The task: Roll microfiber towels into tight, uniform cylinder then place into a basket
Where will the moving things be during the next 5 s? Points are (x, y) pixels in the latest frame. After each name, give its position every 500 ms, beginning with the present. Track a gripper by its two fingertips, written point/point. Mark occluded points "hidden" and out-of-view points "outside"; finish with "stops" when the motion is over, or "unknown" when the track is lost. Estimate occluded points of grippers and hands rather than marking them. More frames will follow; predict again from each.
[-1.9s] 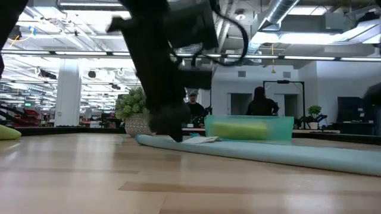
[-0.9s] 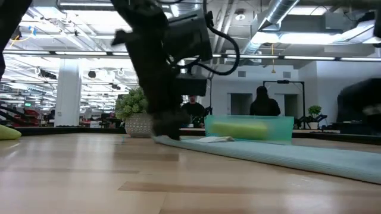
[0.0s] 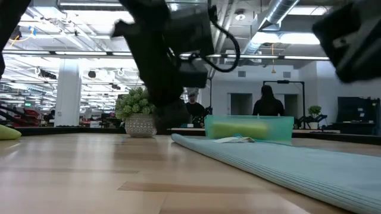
light blue microfiber towel: (304, 165) (304, 165) (308, 166) (280, 160) (280, 160) (280, 160) (279, 160) (278, 160) (277, 159) (276, 159) (268, 157)
robot's left gripper: (176, 125)/(176, 125) (182, 109)/(182, 109) (190, 145)/(190, 145) (198, 102)/(198, 102) (225, 139)/(225, 139) (247, 135)/(239, 148) (251, 174)/(239, 195) (255, 147)/(255, 148) (249, 136)/(249, 137) (237, 143)/(237, 143) (213, 130)/(213, 130)
robot's right gripper: (359, 74)/(340, 77) (231, 110)/(231, 108) (379, 127)/(355, 124) (323, 127)/(310, 123) (378, 168)/(333, 157) outside/(378, 167) outside/(369, 171) outside/(332, 130) outside/(319, 124) outside/(307, 121) outside/(359, 149)

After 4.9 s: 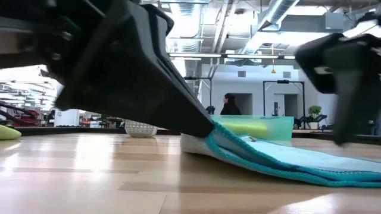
light blue microfiber towel: (268, 156) (268, 163) (268, 163) (268, 162) (272, 160) (283, 157) (283, 154) (285, 143) (286, 152) (274, 149) (286, 160)
robot's left gripper: (214, 128)/(214, 129) (186, 163)/(185, 166) (193, 165)/(173, 205) (180, 198)/(179, 200) (190, 151)/(190, 152) (194, 158)/(194, 158) (203, 139)/(203, 141) (202, 112)/(202, 112) (190, 133)/(190, 133) (188, 107)/(188, 107) (180, 109)/(181, 113)
robot's right gripper: outside/(338, 138) outside outside outside outside outside outside outside outside outside outside

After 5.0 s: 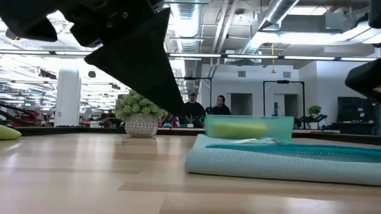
light blue microfiber towel: (286, 160) (280, 162) (280, 162) (277, 163) (265, 162) (265, 162) (268, 163) (273, 164) (277, 165) stops
robot's left gripper: (180, 109)/(181, 113) (214, 91)/(220, 97) (225, 117)/(231, 127) (205, 159)/(208, 171) (211, 115)/(217, 124) (216, 147)/(220, 159) (281, 124)/(293, 140) (255, 156)/(257, 187) (223, 175)/(222, 193) (219, 191)/(219, 195) (217, 195)/(217, 196)
robot's right gripper: outside outside outside outside (379, 104)/(349, 104) (371, 167)/(310, 144) (338, 185)/(318, 174) (353, 168)/(343, 164) outside/(361, 172) outside/(355, 119) outside

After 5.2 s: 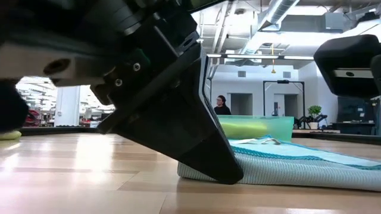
light blue microfiber towel: (277, 166) (277, 168) (257, 181) (254, 181) (241, 148) (231, 166) (226, 173) (226, 163) (229, 167) (231, 172) (230, 171)
robot's left gripper: (212, 204)/(212, 205) outside outside (176, 193)/(176, 193) (173, 150)/(172, 150) (148, 180)/(147, 180) (160, 177)/(159, 177) (141, 66)/(140, 65) (142, 140)/(141, 140) (171, 158)/(167, 156) (200, 81)/(190, 70)
robot's right gripper: outside outside outside outside outside outside outside outside (357, 141)/(354, 142) (319, 158)/(313, 160) (302, 106)/(287, 115)

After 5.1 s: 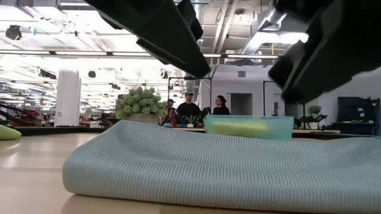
light blue microfiber towel: (229, 171) (229, 171) (226, 172) (226, 174) (226, 177) (231, 175) (242, 170) (239, 170) (238, 170) (238, 174) (244, 170)
robot's left gripper: (206, 77)/(195, 67) (220, 125)/(214, 127) (200, 139)/(203, 144) (182, 158)/(184, 165) (211, 114)/(218, 113) (188, 148)/(189, 150) (201, 121)/(201, 121) (207, 121)/(207, 121) (236, 105)/(238, 106) (201, 145)/(197, 155) (236, 121)/(233, 126)
robot's right gripper: (301, 91)/(287, 100) (368, 50)/(300, 75) outside/(287, 98) (372, 87)/(281, 88) (351, 78)/(272, 80) (301, 109)/(263, 110) (303, 158)/(287, 151) (301, 110)/(289, 110) (327, 95)/(296, 105) (359, 149)/(319, 158) (361, 145)/(343, 149)

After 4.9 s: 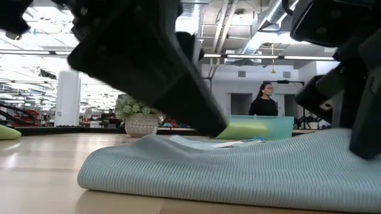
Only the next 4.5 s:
light blue microfiber towel: (244, 171) (244, 162) (239, 152) (232, 143) (214, 144) (211, 148) (211, 150) (208, 154) (203, 159) (199, 163)
robot's left gripper: (227, 129)/(223, 134) (252, 114)/(246, 118) (212, 147)/(188, 152) (169, 154)/(151, 155) (118, 157)/(114, 157) (117, 160)/(112, 160) (125, 160)/(120, 160) (128, 161)/(124, 162) (118, 171)/(114, 172) (102, 174)/(97, 175)
robot's right gripper: (366, 150)/(344, 154) (332, 112)/(323, 114) outside outside outside outside outside/(362, 96) outside/(368, 116) outside outside

